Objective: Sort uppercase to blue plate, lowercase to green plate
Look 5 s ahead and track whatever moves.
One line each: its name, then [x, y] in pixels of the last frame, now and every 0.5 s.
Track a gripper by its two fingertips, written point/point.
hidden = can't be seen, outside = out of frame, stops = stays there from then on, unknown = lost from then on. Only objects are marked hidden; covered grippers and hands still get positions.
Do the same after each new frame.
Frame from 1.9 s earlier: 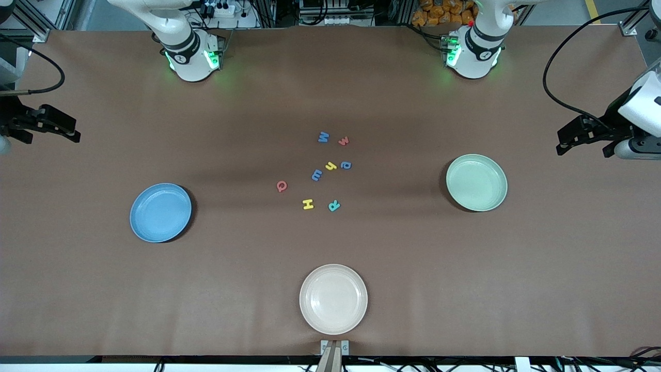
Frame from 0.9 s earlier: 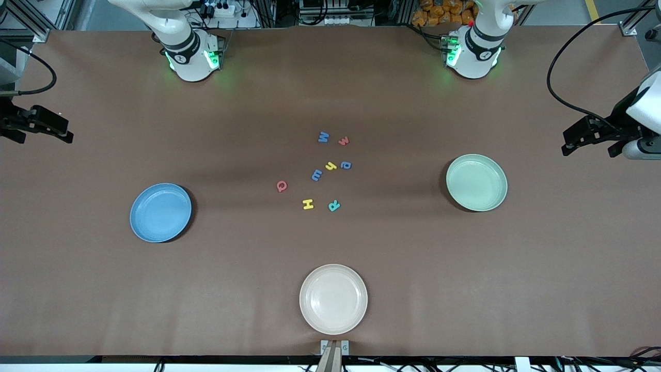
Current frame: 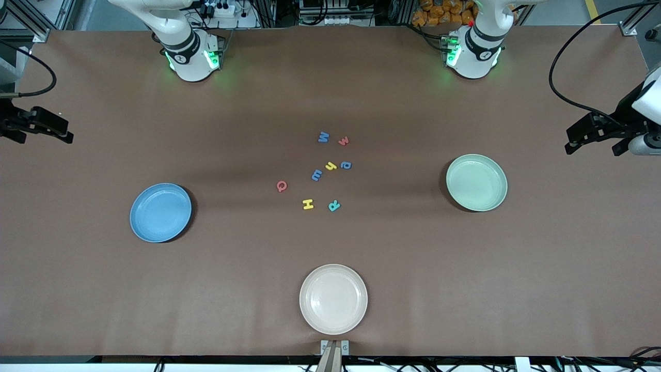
robot's left gripper: [568, 152]/[612, 152] [525, 141]/[567, 146] [456, 131]/[494, 140] [409, 141]/[442, 146] [366, 152]/[396, 152] [352, 161]/[379, 159] [343, 164]/[369, 163] [340, 164]/[365, 164] [339, 165]/[363, 165] [341, 166]/[360, 166] [342, 166]/[355, 166]
robot's right gripper: [29, 140]/[72, 140] [27, 142]/[70, 143] [32, 144]/[74, 144] [44, 156]/[84, 157] [55, 169]/[94, 170] [64, 178]/[101, 180] [76, 184]/[111, 188] [85, 186]/[119, 193] stops

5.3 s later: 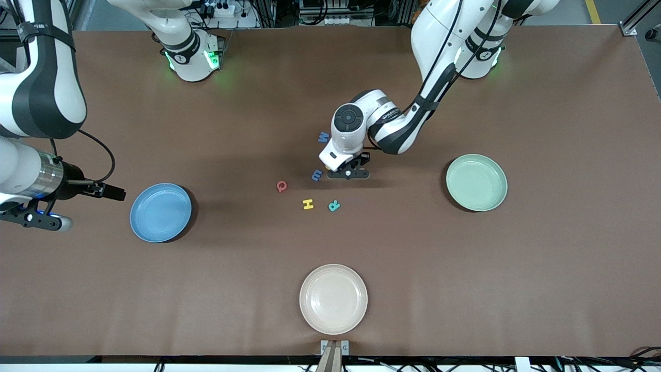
robot's left gripper: [343, 166]/[353, 166] [343, 166]/[353, 166] [352, 166]/[362, 166] [370, 166]/[380, 167] [404, 172]/[416, 174] [436, 181]/[447, 184] [455, 184]/[466, 188] [459, 182]/[469, 186] [457, 183]/[471, 188] [460, 186]/[475, 191] [448, 192]/[464, 195]
robot's right gripper: [89, 189]/[123, 196] [92, 189]/[126, 198] [104, 193]/[136, 203] [129, 202]/[158, 216] [164, 211]/[187, 232] [201, 213]/[218, 238] [242, 218]/[252, 245] [279, 222]/[283, 249] [284, 212]/[283, 240] [295, 208]/[295, 235] [307, 202]/[307, 228]

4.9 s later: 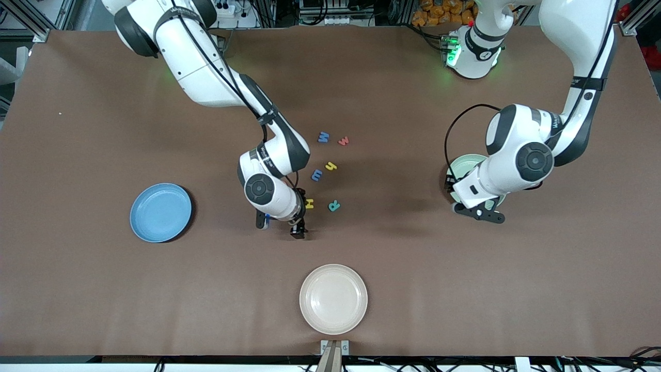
robot's left gripper: [449, 191]/[465, 194] [446, 198]/[462, 199] [443, 199]/[458, 199] [432, 206]/[447, 205] [417, 211]/[431, 208] [411, 211]/[425, 207] stops
robot's right gripper: [306, 204]/[305, 230] [314, 192]/[314, 218] [317, 192]/[311, 217] [317, 188]/[309, 212] [308, 195]/[299, 219] [311, 197]/[302, 221] [313, 197]/[304, 221] [312, 195]/[303, 219] [315, 197]/[309, 214] [314, 201]/[311, 211] [288, 214]/[285, 223]

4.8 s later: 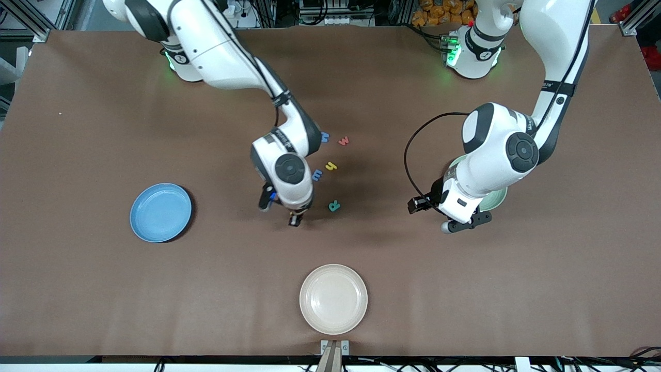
robot's left gripper: [410, 212]/[424, 208] [405, 210]/[420, 206] [371, 192]/[386, 189] [350, 177]/[364, 174] [337, 167]/[350, 163] [337, 168]/[349, 162] [331, 165]/[343, 159] [331, 171]/[341, 164] [329, 174]/[338, 165] stops
robot's right gripper: [302, 208]/[300, 217] [252, 222]/[250, 232] [190, 220]/[190, 231] [162, 211]/[163, 221] [154, 198]/[156, 220] [146, 203]/[150, 231] [150, 224]/[157, 250] [159, 226]/[167, 253] [163, 229]/[172, 255] stops

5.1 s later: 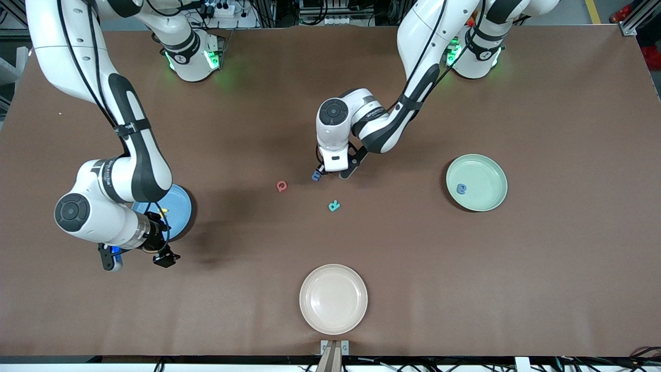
robot's left gripper: [330, 171]/[334, 165] [330, 171]/[335, 166] [349, 177]/[355, 173] [387, 186]/[394, 183] [428, 197]/[436, 196] [452, 195]/[460, 194] [462, 187]/[470, 188] [476, 187]/[483, 188] [481, 187]/[489, 188] [478, 188]/[493, 190] [483, 192]/[500, 195]
robot's right gripper: [168, 230]/[177, 257] [170, 231]/[178, 258] [189, 233]/[196, 260] [239, 244]/[243, 272] [267, 235]/[268, 263] [295, 229]/[296, 256] [313, 221]/[311, 248] [330, 204]/[332, 230] [331, 195]/[335, 219] [334, 184]/[342, 207] [327, 187]/[335, 210]

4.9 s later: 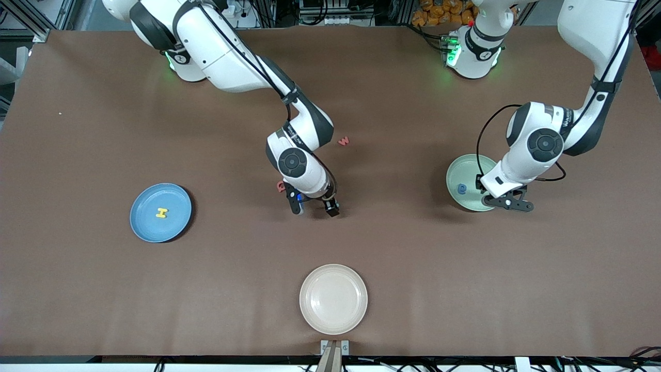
teal uppercase R: hidden hidden hidden [334, 206] [334, 206] [335, 205] hidden [240, 215] [183, 201] [176, 197] [176, 196]
robot's left gripper: [483, 192]/[500, 195] [483, 196]/[499, 198] [483, 197]/[499, 200] [468, 203]/[485, 204] [466, 208]/[483, 208] [465, 214]/[482, 213] [440, 212]/[456, 208] [383, 190]/[399, 186] [355, 179]/[370, 174] [338, 183]/[352, 177] [331, 192]/[343, 184]
robot's right gripper: [328, 186]/[336, 209] [327, 188]/[335, 212] [327, 189]/[334, 212] [328, 192]/[335, 215] [331, 196]/[336, 211] [334, 201]/[337, 209] [309, 214]/[310, 222] [235, 214]/[239, 222] [175, 201]/[179, 208] [160, 197]/[167, 207] [154, 193]/[171, 215]

